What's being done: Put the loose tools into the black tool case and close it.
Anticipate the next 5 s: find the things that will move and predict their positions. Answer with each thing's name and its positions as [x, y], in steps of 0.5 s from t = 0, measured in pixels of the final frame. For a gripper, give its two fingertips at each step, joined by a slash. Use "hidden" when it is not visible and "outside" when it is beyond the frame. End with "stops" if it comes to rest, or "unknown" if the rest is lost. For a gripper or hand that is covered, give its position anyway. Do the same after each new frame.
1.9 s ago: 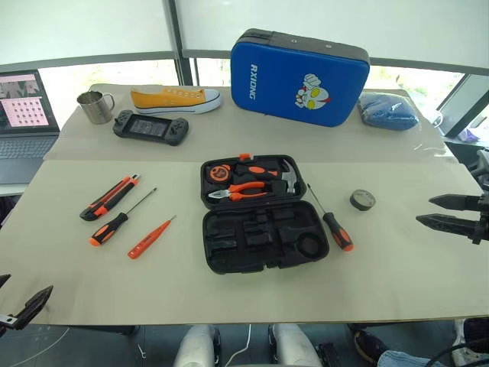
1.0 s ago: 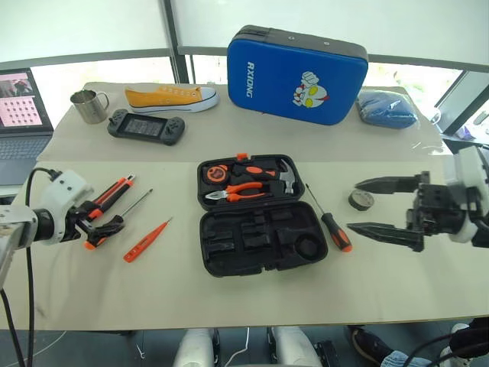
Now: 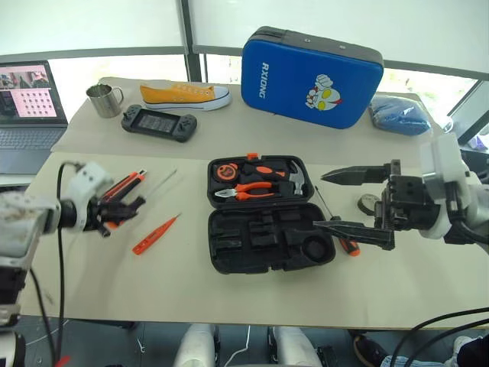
black and orange screwdriver: [136, 203] [238, 174] [242, 188] [246, 201] [249, 212] [250, 212] [251, 213] [251, 213] [246, 213] stops
black and orange screwdriver: [340, 226] [340, 226] [340, 226] [340, 226] [340, 226] [340, 226] [340, 226] [339, 226] [335, 226] [337, 222] [355, 212]
left gripper: [131, 208]/[138, 213] [223, 175]/[228, 188] [230, 186]/[234, 197] [236, 196]/[240, 205] [245, 200]/[248, 207] [250, 201]/[250, 206] [247, 194]/[247, 203] [229, 168]/[231, 195] [239, 175]/[237, 215] [241, 172]/[240, 215] [236, 173]/[237, 214]
right gripper: [321, 178]/[313, 224] [347, 186]/[329, 222] [351, 186]/[332, 221] [356, 186]/[335, 221] [358, 187]/[335, 220] [355, 189]/[333, 222] [372, 204]/[348, 232] [428, 250]/[397, 265] [395, 235]/[367, 249] [369, 229]/[350, 238] [370, 224]/[357, 227]

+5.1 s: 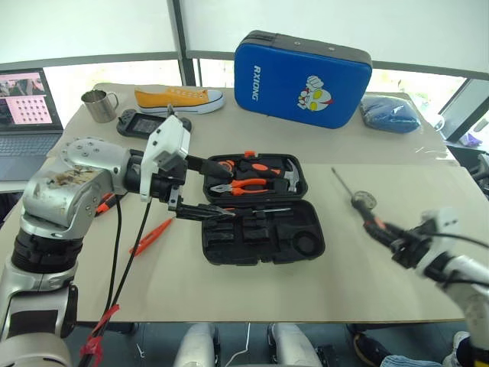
black and orange screwdriver: [363, 209] [281, 206] [284, 217] [283, 218] [281, 219] [280, 220] [280, 221] [277, 221] [279, 221] stops
orange voltage tester pen: [151, 237] [151, 237] [151, 237] [151, 237] [151, 237] [151, 237] [151, 237] [151, 237] [151, 237] [153, 236] [151, 226]
left gripper: [233, 175]/[235, 215] [205, 209]/[202, 249] [207, 202]/[208, 243] [208, 199]/[208, 240] [210, 196]/[210, 236] [210, 195]/[211, 236] [210, 195]/[212, 235] [131, 221]/[147, 250] [124, 214]/[145, 239] [138, 222]/[154, 245] [144, 225]/[149, 232]
right gripper: [377, 222]/[364, 225] [298, 202]/[294, 216] [296, 209]/[296, 224] [288, 206]/[287, 223] [278, 201]/[276, 222] [275, 206]/[274, 221] [271, 212]/[272, 220] [289, 198]/[285, 220] [289, 196]/[290, 240] [282, 201]/[283, 250] [280, 204]/[281, 255]

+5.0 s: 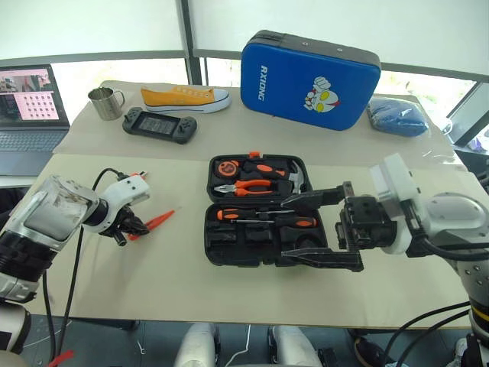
orange voltage tester pen: [151, 226] [197, 177] [249, 225] [241, 228] stops
left gripper: [144, 225]/[149, 232] [186, 177]/[191, 187] [235, 221]/[237, 228] [231, 224]/[232, 232] [233, 221]/[231, 236] [239, 220]/[239, 231] [246, 220]/[246, 225] [244, 220]/[243, 224] [241, 220]/[239, 224] [239, 219]/[238, 223] [244, 222]/[243, 226]
right gripper: [280, 204]/[281, 255] [306, 215]/[301, 260] [310, 219]/[301, 262] [309, 219]/[299, 262] [309, 218]/[299, 260] [311, 217]/[300, 258] [314, 216]/[302, 255] [313, 216]/[302, 255] [313, 217]/[300, 255] [306, 213]/[296, 250] [309, 216]/[299, 254]

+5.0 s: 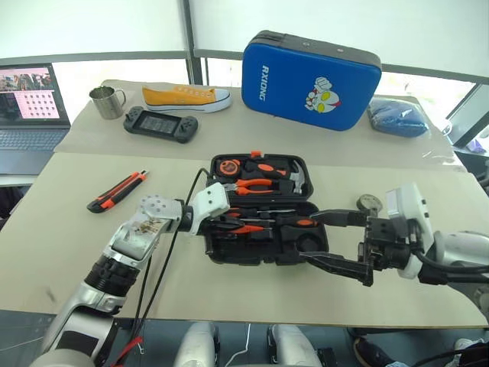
orange and black utility knife: [115, 192] [115, 192] [115, 192] [115, 192] [115, 192] [115, 192] [159, 180] [249, 210] [252, 237] [254, 248] [253, 248]
left gripper: [244, 222]/[243, 226] [248, 222]/[247, 226] [167, 221]/[179, 231] [65, 220]/[95, 238] [83, 174]/[106, 196] [102, 187]/[123, 206] [151, 176]/[161, 191] [233, 203]/[232, 222] [233, 234]/[237, 248] [236, 242]/[240, 258] [244, 226]/[244, 257]
right gripper: [309, 216]/[299, 254] [310, 216]/[299, 253] [300, 206]/[292, 245] [287, 196]/[283, 236] [286, 206]/[281, 248] [293, 207]/[285, 248] [299, 209]/[289, 250] [309, 225]/[299, 265] [311, 231]/[301, 271] stops

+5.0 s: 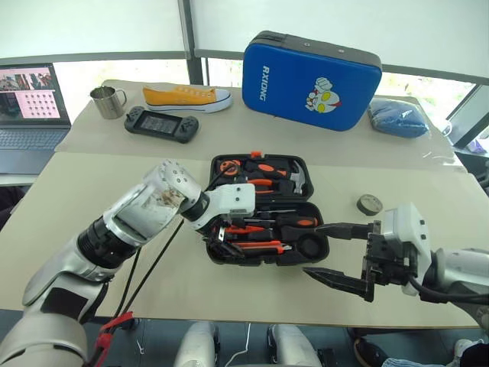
roll of black tape: [368, 204] [368, 204] [368, 204] [368, 204] [367, 203] [366, 203] [365, 205] [324, 213] [308, 237] [309, 242] [310, 245]
left gripper: [244, 226]/[244, 257] [251, 239]/[254, 247] [253, 245]/[253, 252] [249, 222]/[250, 238] [242, 192]/[245, 222] [235, 163]/[240, 206] [237, 159]/[242, 203] [239, 169]/[242, 214] [230, 176]/[232, 219] [216, 176]/[224, 215] [197, 196]/[205, 216]
right gripper: [313, 229]/[303, 268] [313, 226]/[302, 266] [313, 226]/[301, 264] [332, 217]/[317, 248] [355, 205]/[338, 229] [378, 193]/[358, 210] [365, 200]/[356, 209] [322, 216]/[313, 225] [312, 228]/[303, 244] [320, 209]/[312, 237] [333, 199]/[324, 217]

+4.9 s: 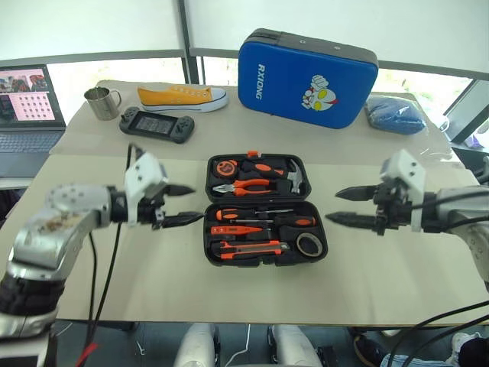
black and orange screwdriver: [245, 213] [248, 213] [247, 215] [244, 244] [243, 249] [243, 252] [243, 251] [243, 249] [247, 233] [248, 230] hidden
black and orange screwdriver: [283, 221] [285, 221] [283, 224] [283, 258] [282, 264] [282, 266] [282, 265] [282, 262] [284, 247] [284, 245] hidden
orange voltage tester pen: [235, 229] [238, 229] [235, 231] [229, 263] [228, 268] [228, 271] [228, 270] [228, 268] [232, 249] [233, 246] hidden
orange and black utility knife: [248, 249] [251, 249] [248, 251] [241, 288] [240, 294] [239, 297] [240, 296] [241, 293] [244, 272] [244, 270] hidden
roll of black tape: [309, 245] [311, 245] [308, 249] [308, 292] [307, 298] [307, 300] [308, 300] [309, 295] [309, 277] [308, 276] hidden
black tool case: [263, 211] [265, 211] [263, 213] [260, 246] [259, 251] [258, 253] [258, 252] [259, 247] [265, 224] [268, 230] [265, 250]
left gripper: [196, 190]/[205, 215] [204, 216]/[205, 222] [202, 222]/[202, 226] [193, 256]/[192, 263] [174, 230]/[185, 242] [187, 211]/[204, 223] [200, 206]/[205, 214] [202, 203]/[203, 209] [208, 189]/[209, 193] [187, 197]/[198, 208] [140, 197]/[166, 217]
right gripper: [335, 195]/[325, 216] [325, 214]/[323, 219] [321, 219]/[322, 222] [326, 266]/[327, 273] [344, 237]/[337, 252] [330, 216]/[318, 230] [318, 218]/[313, 226] [314, 215]/[312, 219] [324, 205]/[321, 209] [333, 218]/[325, 224] [355, 278]/[358, 315]

